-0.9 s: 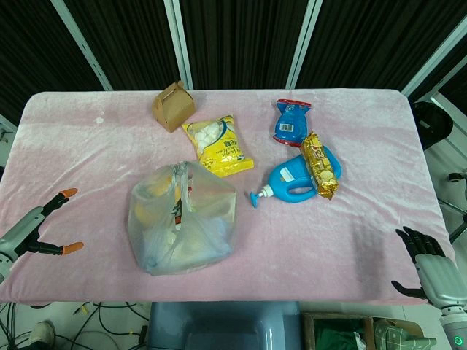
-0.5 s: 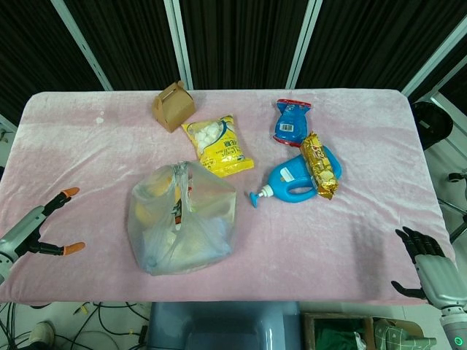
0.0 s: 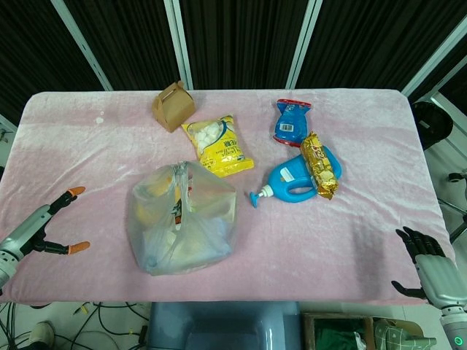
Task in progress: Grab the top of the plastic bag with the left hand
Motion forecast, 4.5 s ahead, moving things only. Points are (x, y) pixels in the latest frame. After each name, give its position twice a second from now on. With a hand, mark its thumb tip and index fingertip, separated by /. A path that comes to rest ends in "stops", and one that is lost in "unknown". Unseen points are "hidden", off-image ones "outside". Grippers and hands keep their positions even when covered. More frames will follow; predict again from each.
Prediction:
filled translucent plastic bag: (183, 219) (183, 219) (183, 219) (183, 219) (184, 219) (186, 219) (188, 218) (189, 215) (207, 210) (218, 206)
left robot hand: (90, 244)/(85, 188) (123, 239)/(125, 179) (150, 230)/(155, 171) (167, 231)/(172, 174) (186, 233)/(195, 180) (208, 232)/(220, 178) (235, 224)/(241, 170) (239, 200)/(227, 178) (237, 184)/(210, 181) (236, 175)/(200, 182)

